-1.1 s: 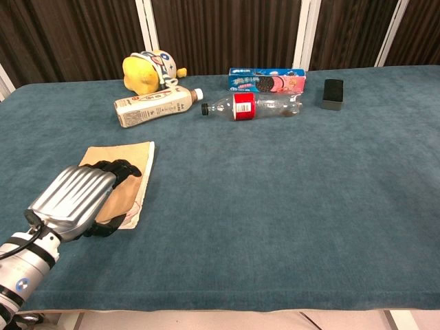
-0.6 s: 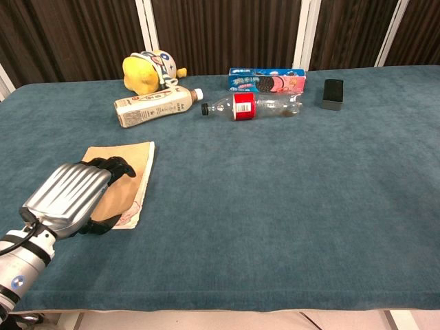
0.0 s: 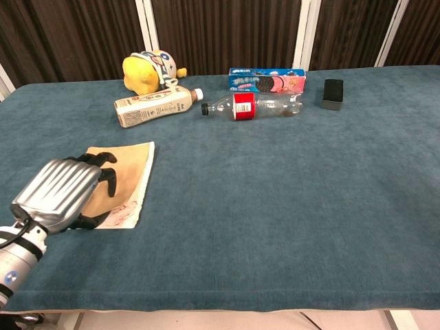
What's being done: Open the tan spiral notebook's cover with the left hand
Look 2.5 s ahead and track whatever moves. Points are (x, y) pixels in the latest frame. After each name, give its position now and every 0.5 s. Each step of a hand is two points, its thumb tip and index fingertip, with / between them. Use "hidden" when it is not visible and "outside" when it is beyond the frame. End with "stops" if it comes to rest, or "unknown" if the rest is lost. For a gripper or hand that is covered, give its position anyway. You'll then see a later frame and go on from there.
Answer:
tan spiral notebook: (103, 186) (103, 184) (87, 173) (74, 164) (74, 174) (74, 177)
left five-fingered robot hand: (109, 212)/(111, 195) (93, 184)/(91, 171) (52, 160)/(45, 145) (18, 154)/(7, 134) (7, 159)/(0, 112) (14, 151)/(18, 93)

